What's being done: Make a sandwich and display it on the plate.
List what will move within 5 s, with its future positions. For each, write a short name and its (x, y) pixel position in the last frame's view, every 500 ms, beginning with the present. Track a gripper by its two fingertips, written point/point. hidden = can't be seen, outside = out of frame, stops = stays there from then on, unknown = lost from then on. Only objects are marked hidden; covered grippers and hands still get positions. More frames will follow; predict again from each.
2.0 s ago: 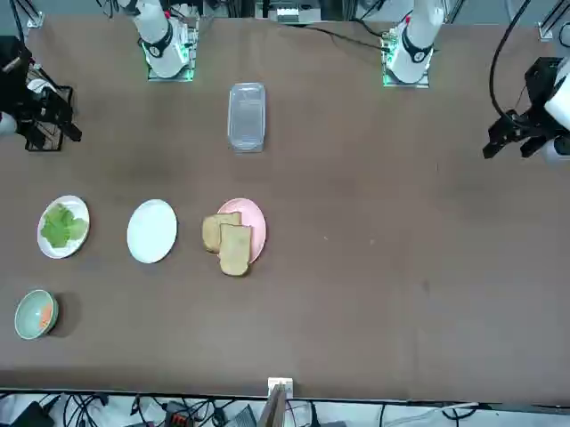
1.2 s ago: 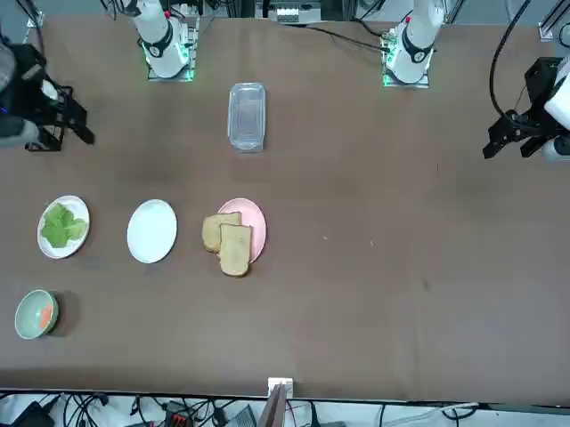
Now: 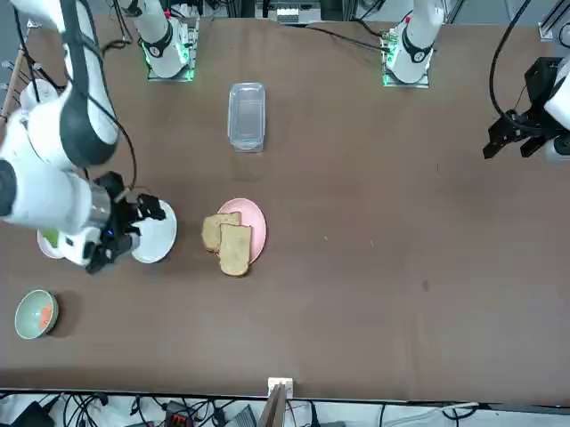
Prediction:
left gripper: (164, 216)/(139, 231) (199, 231)/(183, 247) (215, 246)/(201, 262) (227, 260)/(213, 275) (233, 264)/(220, 278) (235, 264)/(222, 278) (236, 263)/(224, 277) (238, 263)/(226, 276) (237, 264)/(228, 274) (237, 266)/(231, 272) (235, 267)/(232, 270)

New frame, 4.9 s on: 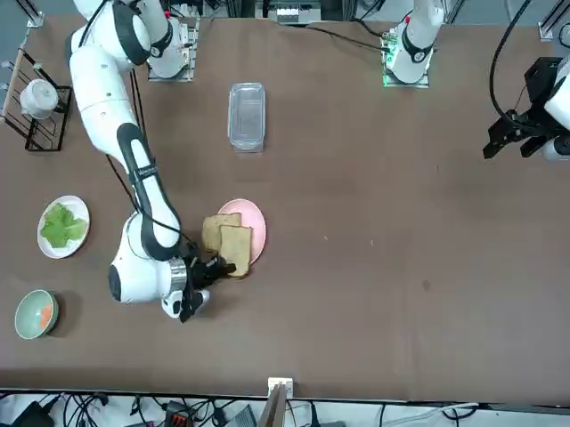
large bread slice: (235, 252) (230, 253) (210, 232) (171, 224) (133, 222) (130, 228) (139, 224) (144, 222) (150, 227) (151, 229) (146, 230)
left gripper: (236, 267)/(233, 270) (231, 266)/(229, 270) (211, 246)/(210, 249) (171, 241)/(170, 245) (128, 241)/(127, 245) (120, 246)/(119, 249) (127, 239)/(126, 242) (131, 234)/(129, 238) (137, 239)/(135, 243) (138, 241)/(136, 245) (134, 243)/(132, 246)

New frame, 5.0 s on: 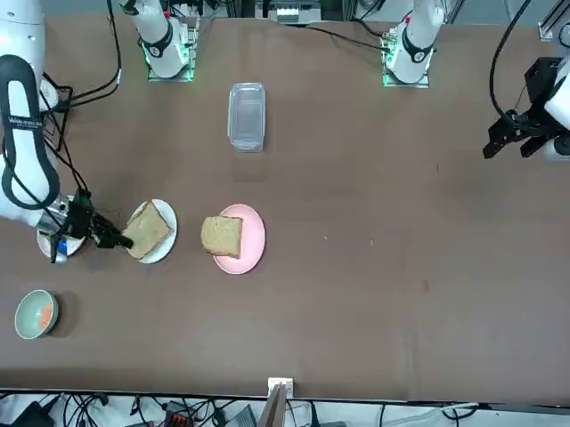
left gripper: (134, 243)/(132, 246) (135, 245)/(134, 248) (137, 245)/(135, 248) (137, 245)/(135, 248) (134, 249)/(130, 242) (123, 255)/(118, 243) (106, 257)/(98, 248) (92, 267)/(81, 259) (80, 286)/(71, 276) (73, 296)/(66, 284) (70, 296)/(60, 288)

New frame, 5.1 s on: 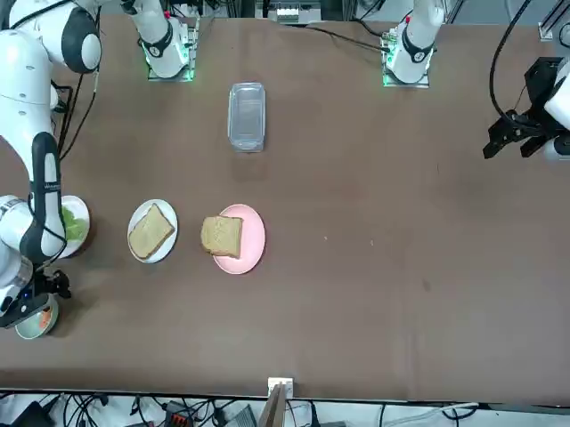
mint green bowl: (37, 314) (35, 311) (62, 294) (90, 277) (113, 261) (132, 246) (146, 233) (146, 230) (147, 231) (146, 230) (142, 230)
left gripper: (69, 296)/(59, 289) (59, 300)/(54, 298) (83, 283)/(79, 281) (107, 266)/(103, 264) (127, 251)/(123, 248) (143, 236)/(139, 235) (154, 224)/(150, 224) (152, 222)/(148, 221) (151, 222)/(148, 222) (147, 220)/(144, 221) (142, 220)/(139, 222)

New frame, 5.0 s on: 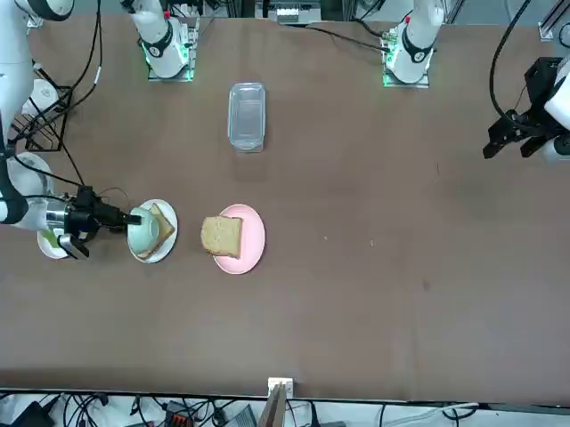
mint green bowl: (142, 230) (142, 228) (142, 224) (143, 220) (144, 218) (137, 223) (119, 234) (88, 262) (46, 296) (27, 313) (33, 309)
left gripper: (142, 220)/(139, 222) (141, 217)/(138, 219) (140, 213)/(137, 215) (139, 209)/(136, 211) (138, 206)/(136, 209) (133, 211)/(130, 213) (118, 222)/(116, 223) (95, 248)/(92, 249) (68, 279)/(63, 280) (53, 299)/(49, 298) (58, 295)/(53, 294)

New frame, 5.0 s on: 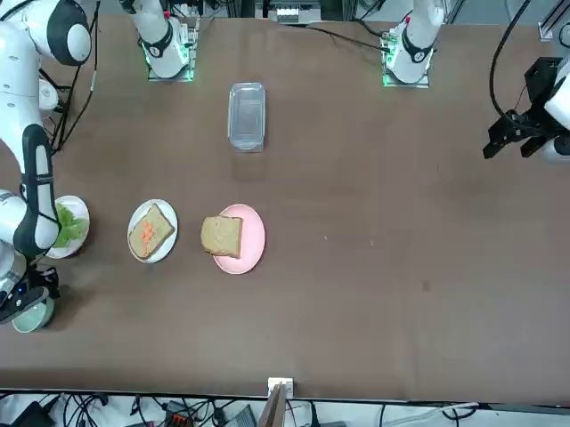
green lettuce leaf: (62, 226) (62, 226) (62, 226) (62, 226) (62, 226) (62, 226) (62, 227) (60, 229) (61, 234) (72, 240) (83, 246)
left gripper: (58, 295)/(53, 294) (55, 285)/(49, 277) (43, 273)/(37, 258) (50, 243)/(45, 229) (66, 222)/(61, 209) (69, 211)/(61, 199) (72, 209)/(62, 204) (66, 212)/(61, 211) (62, 216)/(59, 217) (69, 222)/(65, 223) (75, 228)/(71, 230)

